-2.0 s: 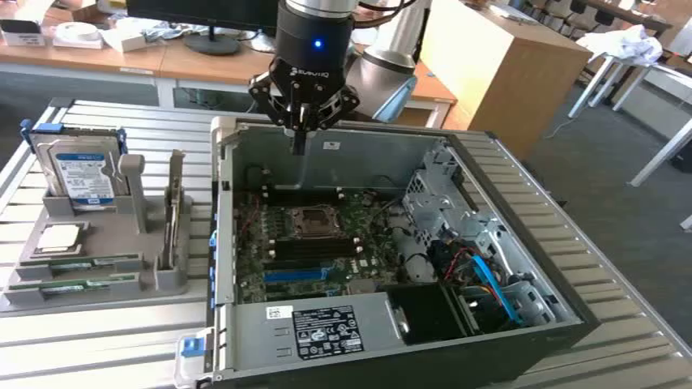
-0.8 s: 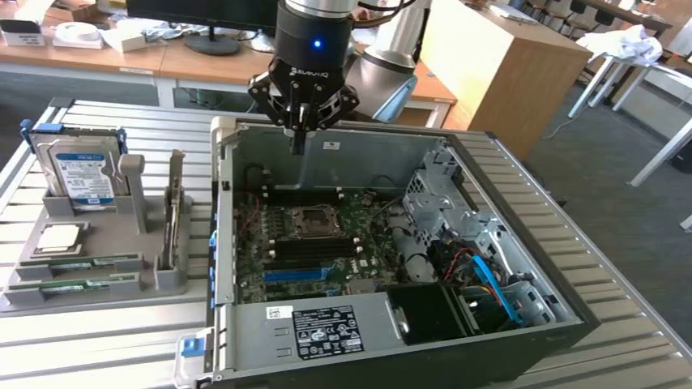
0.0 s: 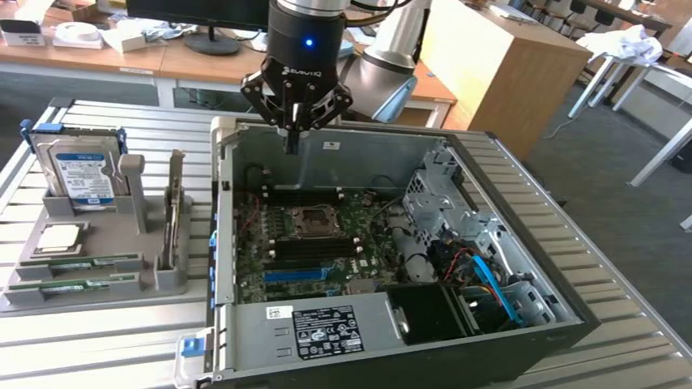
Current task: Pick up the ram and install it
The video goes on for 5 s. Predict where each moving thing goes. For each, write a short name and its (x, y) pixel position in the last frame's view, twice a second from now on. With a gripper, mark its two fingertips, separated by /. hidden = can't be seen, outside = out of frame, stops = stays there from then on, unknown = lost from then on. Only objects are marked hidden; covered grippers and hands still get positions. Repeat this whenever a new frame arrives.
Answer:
gripper: (290, 151)/(290, 151) (286, 150)/(286, 150) (281, 150)/(281, 150) (276, 150)/(276, 150) (270, 150)/(270, 150) (265, 150)/(265, 150) (259, 149)/(259, 149) (254, 149)/(253, 149) (247, 149)/(247, 149) (241, 149)/(241, 149) (234, 149)/(234, 148)

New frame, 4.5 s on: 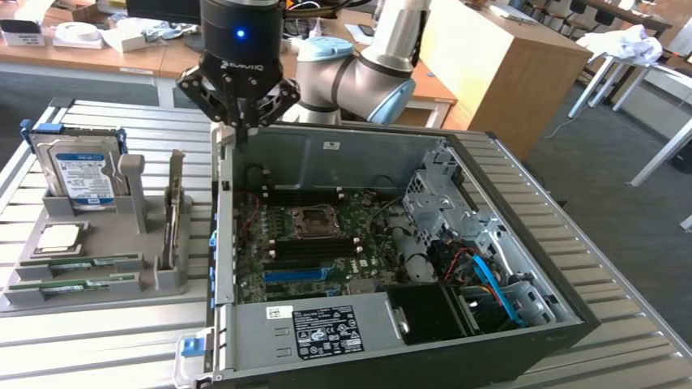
gripper: (241, 149)/(241, 149) (234, 149)/(234, 148) (227, 148)/(227, 148) (220, 148)/(220, 148) (213, 148)/(213, 148) (205, 147)/(205, 147) (198, 147)/(197, 147) (190, 147)/(190, 147) (182, 147)/(182, 147) (175, 146)/(175, 146) (167, 146)/(167, 146)

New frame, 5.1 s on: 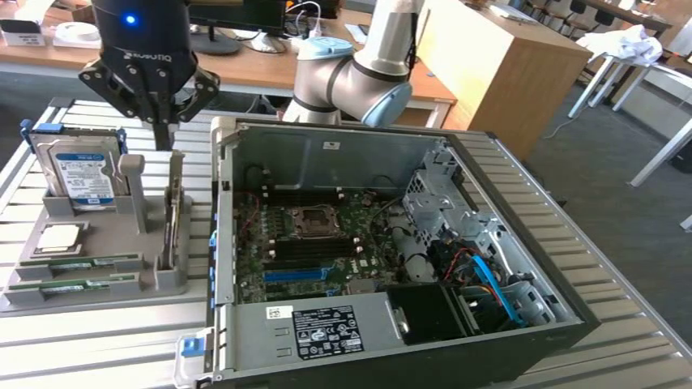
gripper: (165, 146)/(165, 146) (158, 146)/(158, 146) (151, 146)/(151, 146) (144, 146)/(143, 146) (136, 145)/(136, 145) (129, 145)/(128, 145) (120, 145)/(120, 145) (112, 145)/(112, 145) (104, 144)/(104, 144) (97, 144)/(96, 144) (89, 144)/(89, 144)

